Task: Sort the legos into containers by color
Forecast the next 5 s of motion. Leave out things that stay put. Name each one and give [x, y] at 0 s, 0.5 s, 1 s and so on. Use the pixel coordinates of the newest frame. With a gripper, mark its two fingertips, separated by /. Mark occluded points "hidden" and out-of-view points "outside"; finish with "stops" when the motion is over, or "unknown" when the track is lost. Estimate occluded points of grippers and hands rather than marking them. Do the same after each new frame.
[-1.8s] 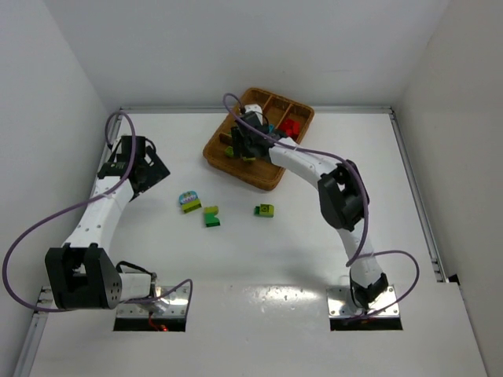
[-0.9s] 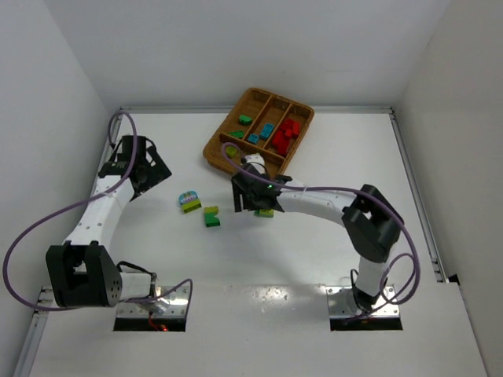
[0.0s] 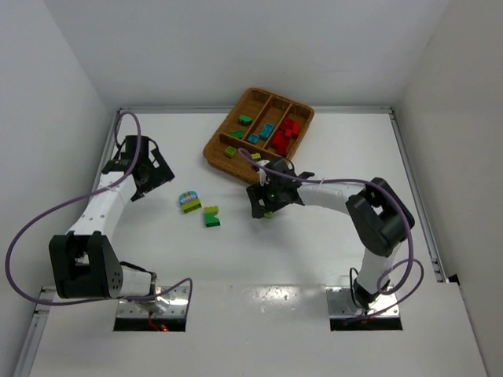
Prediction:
lime square printed brick: [266, 211] [263, 214] [261, 214] [260, 214] [261, 203] [259, 184] [257, 183] [256, 185] [256, 186] [269, 180] [291, 173]
long green brick: hidden hidden [257, 215] [256, 214] [257, 203] [255, 185] [252, 185] [252, 188] [252, 189] [251, 173] [247, 139]
robot's left gripper: [144, 194]/[168, 180] [144, 194]/[169, 180] [149, 192]/[174, 179] [155, 192]/[180, 180] [158, 191]/[182, 180] [218, 180]/[229, 178] [237, 188]/[240, 194] [247, 186]/[249, 192] [250, 184]/[251, 187] [247, 182]/[248, 184] [243, 139]/[247, 137]
robot's right gripper: [254, 216]/[271, 207] [257, 220]/[268, 212] [256, 214]/[263, 209] [254, 214]/[264, 207] [257, 213]/[263, 208] [262, 177]/[267, 175] [255, 187]/[256, 185] [254, 189]/[255, 188] [253, 190]/[254, 189] [264, 176]/[266, 175] [284, 171]/[291, 172]

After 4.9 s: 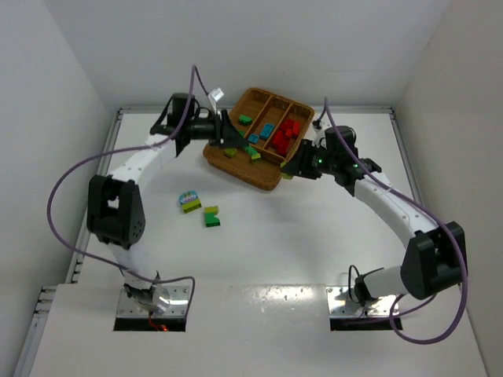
lime square printed brick: [288, 170] [291, 176] [291, 179] [263, 161] hidden hidden [258, 170] [258, 170] [258, 170] hidden hidden
long green brick: [248, 148] [245, 134] [243, 130] stops
narrow lime brick: [211, 210] [211, 210] [211, 210] [211, 210] [211, 210] [211, 210] hidden hidden hidden [235, 206] [239, 207]
small green brick: [209, 217] [209, 217] [209, 217] [209, 217] [209, 217] [209, 217] [209, 216] [223, 220] [237, 218] [239, 210] [244, 211]
wide green brick: [212, 222] [212, 222] [212, 222] [212, 222] [212, 222] [212, 222] [213, 222] [227, 226] [241, 223] [244, 215] [247, 216]
robot's left gripper: [243, 145]/[248, 143] [239, 121]/[244, 117] [236, 125]/[247, 115] [203, 131]/[223, 119] [159, 193]/[183, 181] [145, 201]/[167, 184] [141, 200]/[162, 183] [144, 199]/[165, 183] [196, 194]/[214, 184] [232, 204]/[244, 198] [241, 208]/[245, 205]
robot's right gripper: [282, 170]/[289, 171] [293, 175]/[300, 176] [289, 177]/[297, 178] [250, 158]/[258, 157] [247, 167]/[263, 165] [203, 212]/[225, 205] [201, 216]/[219, 212] [211, 216]/[219, 214] [235, 210]/[243, 206] [236, 207]/[243, 204] [242, 209]/[249, 205]

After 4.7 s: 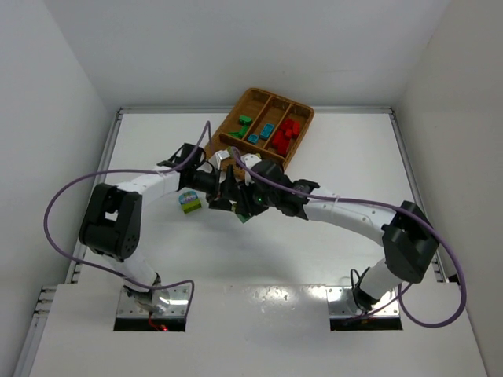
narrow lime brick: [237, 207] [240, 207] [235, 189] [237, 156] [249, 156] stops
small green brick: [240, 212] [245, 211] [249, 203] [260, 202] [269, 202] [268, 207] [266, 210] [263, 210] [259, 207] [252, 193] [246, 187]
wide green brick: [244, 217] [249, 215] [252, 208] [263, 206] [272, 206] [269, 212] [267, 215] [264, 214] [260, 212] [252, 199] [245, 193]
robot's left gripper: [236, 209]/[247, 203] [242, 206]/[246, 204] [233, 192]/[237, 188] [231, 151]/[236, 147] [230, 154]/[247, 146] [218, 183]/[236, 178] [212, 191]/[231, 186] [211, 191]/[230, 186] [209, 190]/[230, 185] [229, 202]/[246, 198] [232, 194]/[246, 190]
robot's right gripper: [238, 209]/[245, 205] [243, 207]/[250, 204] [246, 200]/[253, 197] [256, 197]/[264, 195] [265, 198]/[272, 197] [261, 202]/[269, 203] [257, 210]/[274, 210] [258, 206]/[267, 207] [257, 204]/[263, 205] [248, 183]/[255, 186] [241, 183]/[247, 186]

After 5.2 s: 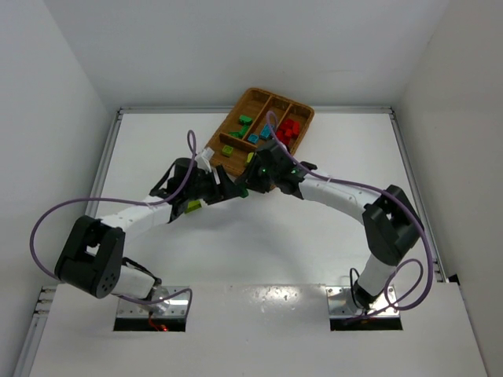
small green brick: [244, 187] [241, 186] [241, 187] [247, 190] [262, 185] [281, 184] [284, 185] hidden hidden [238, 123] hidden
wide green brick: [242, 192] [238, 192] [237, 194] [239, 197] [227, 181] [236, 116] [247, 117] [248, 116] hidden [248, 116] [248, 116]
robot's left gripper: [232, 196]/[244, 192] [228, 194]/[242, 190] [232, 193]/[238, 191] [236, 199]/[242, 198] [223, 176]/[230, 173] [233, 116]/[240, 113] [232, 125]/[248, 118] [207, 131]/[226, 122] [166, 155]/[185, 142] [165, 170]/[184, 156] [150, 195]/[170, 181]
robot's right gripper: [238, 182]/[244, 185] [234, 182]/[240, 185] [234, 184]/[239, 187] [247, 185]/[252, 189] [261, 183]/[266, 187] [279, 181]/[285, 185] [283, 182]/[290, 185] [258, 139]/[265, 141] [236, 122]/[242, 123] [234, 114]/[248, 119] [212, 131]/[230, 131]

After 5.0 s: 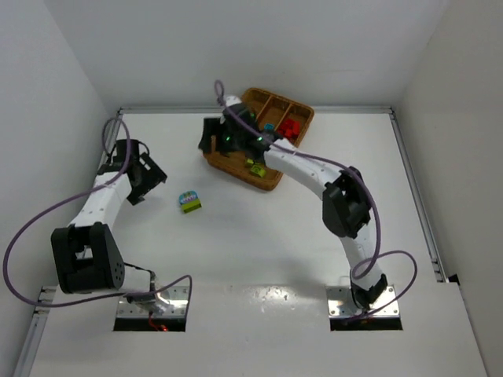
rounded blue printed brick: [188, 197] [188, 197] [188, 197] hidden hidden hidden hidden hidden hidden [233, 203] [233, 200]
long lime brick: [191, 206] [191, 206] [191, 206] [191, 206] [193, 205] [203, 205] [229, 211] [239, 213] [242, 212] [246, 210] [247, 208]
robot's left gripper: [144, 198]/[163, 182] [138, 208]/[155, 190] [137, 208]/[153, 190] [137, 208]/[153, 190] [139, 209]/[156, 191] [142, 208]/[159, 191] [171, 204]/[185, 188] [213, 205]/[223, 192] [228, 212]/[236, 201] [232, 212]/[238, 202] [235, 200]/[238, 195]
robot's right gripper: [202, 146]/[222, 144] [188, 201]/[211, 192] [180, 206]/[203, 195] [188, 208]/[206, 199] [190, 208]/[210, 196] [192, 205]/[206, 195] [220, 217]/[234, 206] [232, 219]/[248, 210] [235, 215]/[251, 207] [236, 213]/[252, 205] [236, 210]/[252, 202]

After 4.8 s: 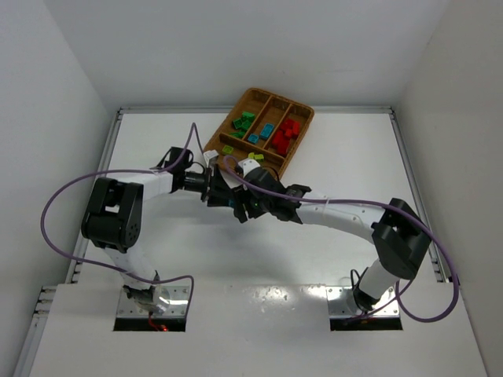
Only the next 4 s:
rounded blue printed brick: [233, 202] [233, 198] [230, 181] [209, 168] [197, 153] [226, 135] [256, 119] [260, 130] [262, 137]
long lime brick: [247, 209] [247, 206] [251, 212] [247, 179] [241, 155] stops
robot's left gripper: [234, 204]/[238, 198] [236, 200]/[238, 195] [226, 186]/[229, 180] [190, 166]/[197, 161] [189, 155]/[197, 151] [203, 148]/[211, 145] [251, 122]/[258, 120] [251, 126]/[270, 120] [208, 143]/[231, 142]
robot's right gripper: [236, 213]/[252, 205] [236, 210]/[252, 202] [240, 216]/[256, 207] [251, 177]/[269, 174] [233, 159]/[255, 157] [266, 162]/[289, 164] [305, 171]/[331, 179] [315, 187]/[343, 197] [316, 191]/[345, 201]

